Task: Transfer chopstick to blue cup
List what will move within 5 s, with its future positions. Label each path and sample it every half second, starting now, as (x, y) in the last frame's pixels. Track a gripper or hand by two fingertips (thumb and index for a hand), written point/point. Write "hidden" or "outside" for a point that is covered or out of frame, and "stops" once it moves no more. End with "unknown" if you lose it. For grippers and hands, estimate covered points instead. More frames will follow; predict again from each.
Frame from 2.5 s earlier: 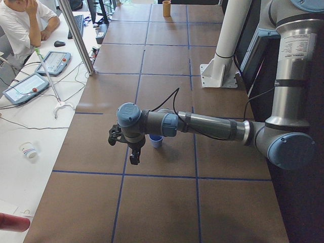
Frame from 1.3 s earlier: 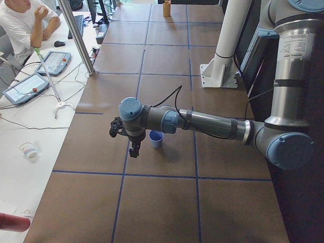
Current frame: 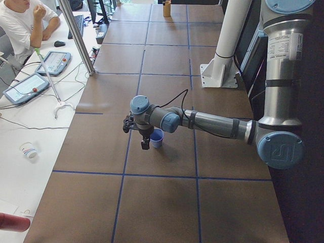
blue cup: (156, 139) (155, 132) (154, 125) (156, 106) (159, 83) (162, 67) (164, 69) stops
hand on the left: (37, 6)/(40, 6) (32, 6)/(35, 4) (27, 6)/(29, 3) (26, 5)/(28, 2) (26, 5)/(29, 1) (26, 5)/(29, 0) (26, 5)/(29, 0) (28, 5)/(30, 0) (29, 5)/(31, 1) stops
robot's left gripper: (152, 149)/(155, 135) (156, 149)/(158, 138) (156, 136)/(156, 135) (148, 97)/(148, 96) (158, 71)/(158, 70) (164, 69)/(164, 69) (167, 70)/(167, 70) (168, 71)/(168, 69) (163, 69)/(162, 60) (162, 68)/(161, 58) (163, 67)/(162, 56)
robot's right gripper: (165, 7)/(164, 3) (165, 8)/(164, 4) (164, 8)/(163, 4) (164, 8)/(163, 4) (164, 8)/(163, 5) (164, 8)/(163, 5) (164, 8)/(163, 5) (164, 9)/(164, 6) (163, 5)/(163, 1) outside (167, 1)/outside

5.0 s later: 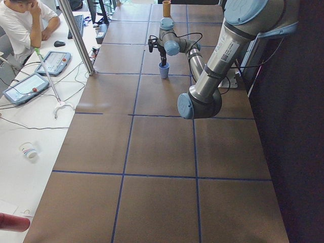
hand on the left: (30, 6)/(33, 2) (30, 6)/(33, 2) (30, 6)/(32, 2) (29, 6)/(32, 2) (29, 7)/(31, 2) (29, 7)/(29, 2) (29, 8)/(28, 2) (24, 8)/(21, 2) (20, 8)/(14, 3) stops
robot's left gripper: (163, 67)/(162, 57) (164, 67)/(163, 57) (164, 67)/(163, 57) (164, 67)/(162, 57) (164, 68)/(162, 58) (162, 67)/(161, 57) (156, 73)/(155, 63) (151, 79)/(150, 68) stops
robot's right gripper: (168, 1)/outside (171, 2)/outside (172, 2)/(173, 1) outside outside outside (164, 1)/(164, 1) (164, 18)/(164, 18) (168, 30)/(169, 30) (166, 38)/(166, 38) (169, 45)/(169, 45)

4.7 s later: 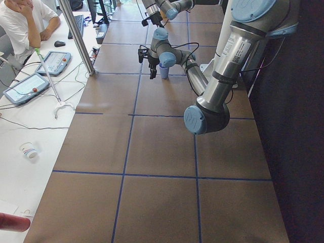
hand on the left: (18, 9)/(12, 3) (18, 9)/(12, 3) (17, 9)/(11, 3) (17, 9)/(11, 3) (17, 9)/(11, 3) (16, 9)/(11, 3) (16, 9)/(11, 3) (15, 9)/(12, 3) (15, 9)/(14, 3) (16, 8)/(17, 3) (17, 8)/(21, 3)
robot's left gripper: (151, 79)/(150, 69) (152, 79)/(150, 69) (149, 83)/(148, 73) (140, 102)/(143, 92) (125, 127)/(131, 114) (114, 147)/(124, 133) (110, 153)/(121, 139) (106, 152)/(117, 138) stops
robot's right gripper: (167, 41)/(167, 41) (169, 49)/(169, 49) (157, 42)/(160, 40) (150, 19)/(153, 17) (153, 8)/(153, 5) (156, 4)/(155, 0) stops

